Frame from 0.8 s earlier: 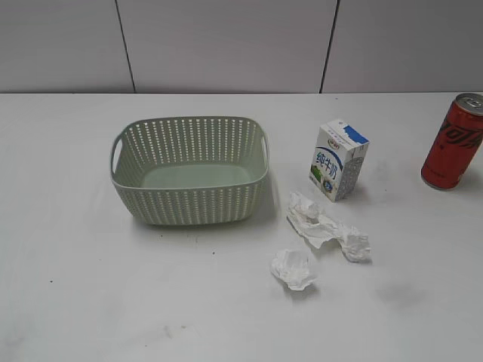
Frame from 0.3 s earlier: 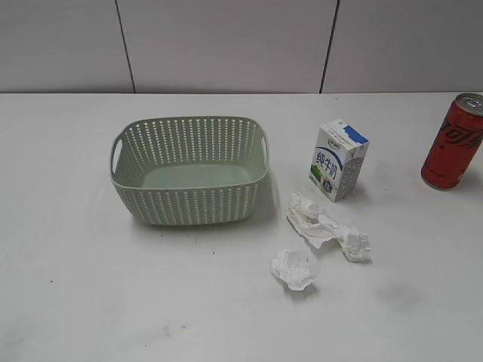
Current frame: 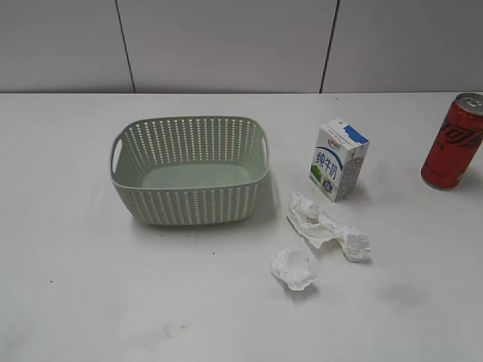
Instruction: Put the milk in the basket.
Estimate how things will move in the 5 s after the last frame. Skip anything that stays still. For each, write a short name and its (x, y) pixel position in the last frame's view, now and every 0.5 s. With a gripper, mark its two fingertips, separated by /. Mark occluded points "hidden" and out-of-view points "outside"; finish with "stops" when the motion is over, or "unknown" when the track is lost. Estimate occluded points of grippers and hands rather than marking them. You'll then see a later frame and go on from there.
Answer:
white and blue milk carton: (339, 160) (339, 160) (339, 160) (339, 160) (316, 101) (276, 63) (189, 120) (198, 166) stops
robot's right gripper: outside outside (371, 98)/(410, 87) (329, 154)/(363, 139) (340, 138)/(359, 129) (265, 24)/(286, 11) (182, 113)/(199, 98) (193, 165)/(207, 150) (202, 96)/(236, 73) (362, 29)/(404, 16) outside

